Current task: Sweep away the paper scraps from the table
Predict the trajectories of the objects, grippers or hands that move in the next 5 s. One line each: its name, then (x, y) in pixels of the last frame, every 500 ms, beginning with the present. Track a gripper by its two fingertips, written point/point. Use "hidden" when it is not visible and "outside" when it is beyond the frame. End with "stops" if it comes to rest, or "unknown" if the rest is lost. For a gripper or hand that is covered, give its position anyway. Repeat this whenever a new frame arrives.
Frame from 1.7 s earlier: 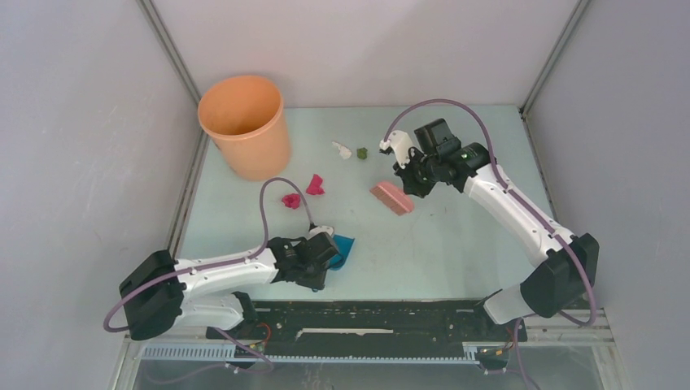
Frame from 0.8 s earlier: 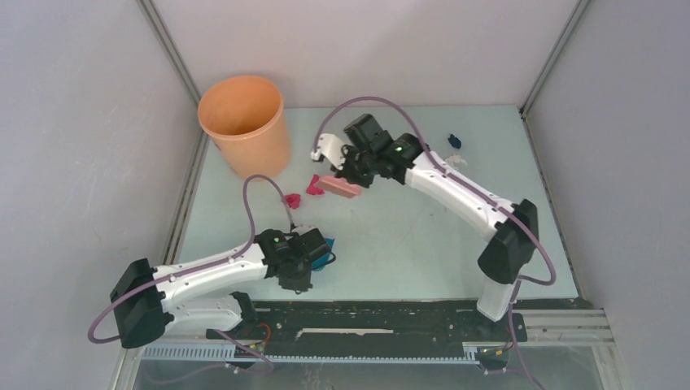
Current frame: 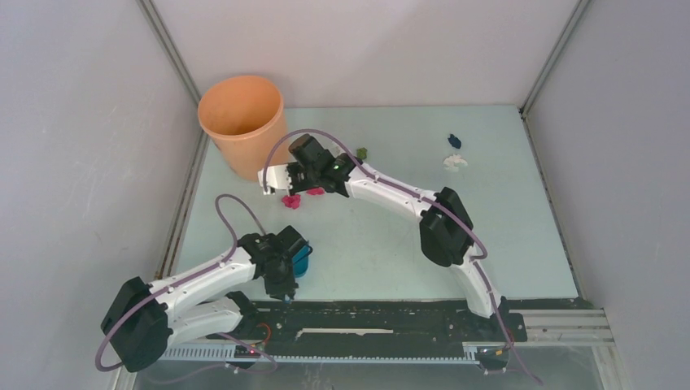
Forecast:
blue dustpan: (291, 261) (292, 260) (303, 253) (312, 253) (317, 251) (322, 247) (325, 243) (328, 241) (329, 240) stops
pink hand brush: (301, 182) (298, 212) (315, 173) (323, 153) (323, 177) (333, 196) (351, 182) (348, 139) (340, 148) (337, 176) (346, 167)
round pink paper scrap: (291, 200) (307, 231) (312, 248) hidden hidden hidden hidden hidden hidden hidden hidden
angular pink paper scrap: (315, 185) hidden (315, 185) (315, 185) hidden hidden (330, 233) (335, 231) (336, 231) (338, 232) (339, 238)
tapered white paper scrap: hidden hidden (342, 150) hidden hidden hidden (342, 150) (342, 150) hidden hidden (351, 179)
robot's left gripper: (287, 297)/(291, 297) (289, 296)/(292, 296) (297, 287)/(301, 287) (302, 286)/(305, 286) (307, 281)/(311, 281) (309, 280)/(313, 280) (308, 274)/(311, 275) (311, 272)/(315, 273) stops
robot's right gripper: (296, 176)/(296, 176) (304, 207)/(304, 207) (319, 179)/(319, 179) (334, 140)/(334, 140) (318, 177)/(318, 177) (340, 204)/(340, 204) (360, 172)/(360, 172) (351, 122)/(351, 122) (334, 145)/(334, 145) (338, 169)/(338, 169) (354, 165)/(354, 165)

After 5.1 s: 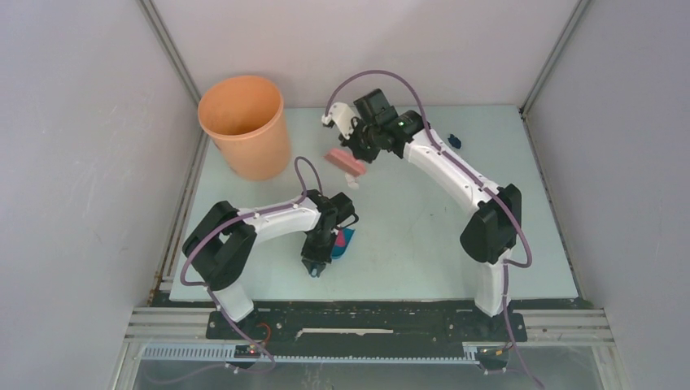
blue dustpan: (333, 243) (333, 243) (336, 243) (337, 243) (339, 244) (339, 249) (339, 250) (341, 228) (344, 205) (338, 179) (310, 143)
pink hand brush: (349, 159) (347, 155) (348, 190) (354, 195) (370, 181) (370, 189) (365, 213) (384, 214) (405, 213) (417, 212) (417, 213)
angular pink paper scrap: (339, 239) (339, 239) (341, 239) (343, 236) (346, 235) (345, 239) (344, 243) (347, 221) (350, 198) (343, 174) (315, 140)
tapered white paper scrap: (351, 179) (351, 179) (357, 216) (346, 243) (343, 249) (342, 253) (341, 256) (344, 236) (347, 215) (341, 191) (317, 157)
green paper scrap: hidden hidden hidden hidden (353, 222) (350, 225) hidden hidden hidden (347, 162) (317, 127)
robot's left gripper: (314, 273)/(317, 274) (312, 274)/(315, 275) (314, 272)/(317, 273) (315, 273)/(318, 274) (317, 275)/(320, 276) (314, 277)/(317, 278) (316, 278)/(320, 280) (326, 261)/(329, 262) (332, 241)/(335, 242) (320, 217)/(323, 217) (300, 186)/(304, 186)
robot's right gripper: (357, 154)/(357, 154) (354, 152)/(354, 152) (353, 184)/(353, 184) (365, 188)/(365, 188) (388, 164)/(388, 164) (382, 177)/(382, 177) (372, 201)/(372, 201) (424, 184)/(424, 184) (440, 201)/(440, 201) stops

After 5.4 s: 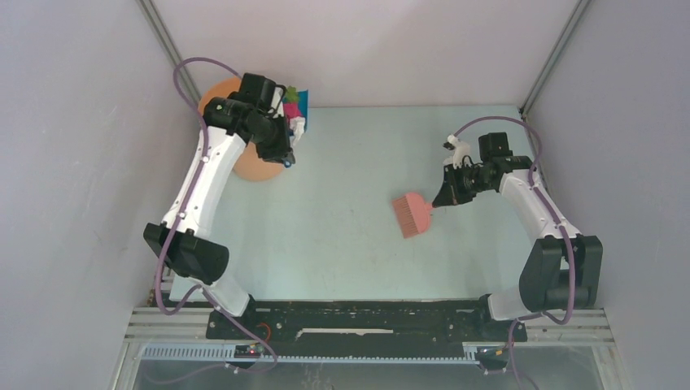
blue dustpan: (285, 112) (266, 84) (253, 65) (274, 67) (322, 100) (372, 192) (380, 219) (379, 224) (381, 226) (378, 232) (379, 234)
pink hand brush: (416, 213) (421, 210) (422, 210) (435, 187) (465, 154) (486, 138) (481, 122) (474, 124) (465, 126) (438, 149) (403, 200)
angular pink paper scrap: (291, 110) (267, 83) (256, 118) hidden hidden hidden hidden hidden hidden hidden hidden
tapered white paper scrap: (296, 127) (279, 93) (262, 77) hidden hidden hidden hidden hidden hidden hidden hidden
green paper scrap: (291, 95) (259, 72) hidden hidden hidden hidden hidden hidden hidden hidden hidden
dark blue paper scrap: hidden (455, 141) (455, 141) (455, 141) (455, 141) (455, 141) (455, 141) (455, 141) (455, 141) (434, 163) hidden
robot's left gripper: (289, 161)/(293, 160) (290, 126)/(293, 124) (286, 88)/(285, 85) (287, 81)/(285, 78) (343, 131)/(343, 129) (365, 228)/(368, 229) (349, 238)/(352, 240) (342, 246)/(355, 255) (355, 246)/(358, 248) (353, 249)/(353, 249) (352, 255)/(352, 255)
robot's right gripper: (436, 203)/(436, 203) (441, 201)/(441, 201) (441, 201)/(441, 201) (446, 197)/(446, 197) (484, 147)/(484, 147) (502, 133)/(502, 133) (492, 119)/(492, 119) (475, 118)/(475, 118) (474, 119)/(474, 119) (441, 144)/(441, 144) (409, 188)/(409, 188)

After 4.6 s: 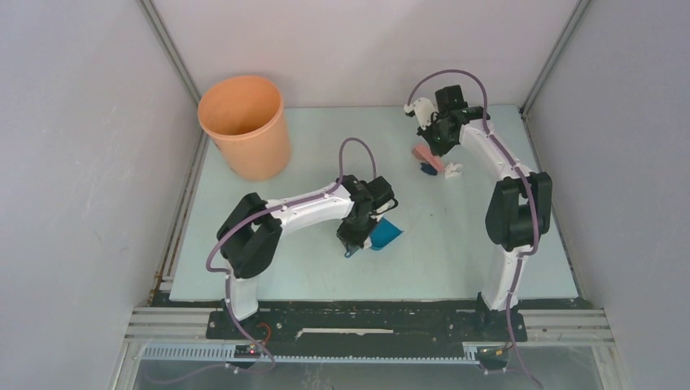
pink hand brush: (431, 155) (396, 212) (449, 145) (467, 145) (469, 145) (468, 146) (467, 150) (467, 150) (458, 156) (416, 187) (406, 208)
dark blue paper scrap: (429, 169) hidden (372, 236) (372, 236) (372, 236) (373, 234) stops
crumpled white paper scrap: (453, 170) (453, 170) (453, 170) (453, 170) (453, 170) (453, 170) (453, 170) (453, 170) (448, 174) (401, 208) hidden
robot's left gripper: (352, 252)/(352, 252) (353, 254)/(353, 254) (354, 255)/(354, 255) (334, 245)/(345, 255) (330, 234)/(339, 246) (337, 235)/(344, 244) (339, 234)/(348, 245) (341, 236)/(351, 248) (342, 249)/(343, 250) stops
robot's right gripper: (435, 152)/(435, 152) (407, 195)/(407, 195) (459, 137)/(459, 137) (472, 135)/(472, 135) (472, 139)/(472, 139) (471, 142)/(471, 142) (470, 146)/(470, 146) (469, 147)/(469, 147) (462, 149)/(462, 149) (426, 180)/(426, 180) (426, 186)/(426, 186)

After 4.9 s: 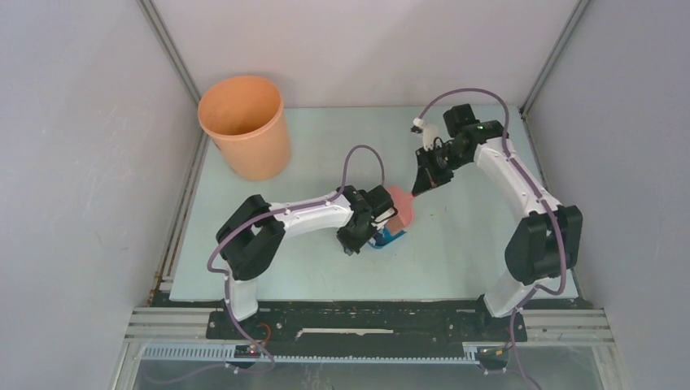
blue dustpan: (381, 234) (379, 216) (370, 172) (325, 91) (278, 74) (237, 65) (234, 63) (277, 77) (329, 151) (347, 218) (349, 239)
pink hand brush: (400, 207) (424, 210) (433, 211) (437, 210) (438, 209) (438, 209) (438, 209) (438, 209) (442, 205) (457, 198) (455, 224)
dark blue paper scrap: (377, 237) (379, 221) (371, 182) (327, 101) (286, 80) hidden hidden hidden hidden hidden hidden
crumpled white paper scrap: hidden hidden (372, 177) (325, 93) (277, 76) hidden hidden hidden hidden hidden hidden
robot's left gripper: (349, 251)/(350, 252) (349, 240)/(350, 241) (342, 206)/(343, 207) (316, 138)/(317, 138) (298, 116)/(298, 115) (270, 88)/(269, 88) (263, 84)/(263, 84) (280, 93)/(280, 92) (341, 182)/(342, 182) (328, 259)/(329, 259) (327, 261)/(337, 265)
robot's right gripper: (417, 192)/(417, 192) (460, 188)/(460, 188) (453, 206)/(453, 206) (457, 206)/(457, 206) (458, 206)/(458, 206) (458, 206)/(458, 206) (458, 206)/(458, 206) (458, 206)/(458, 206) (459, 205)/(459, 205) (477, 203)/(477, 203) (459, 240)/(463, 231)

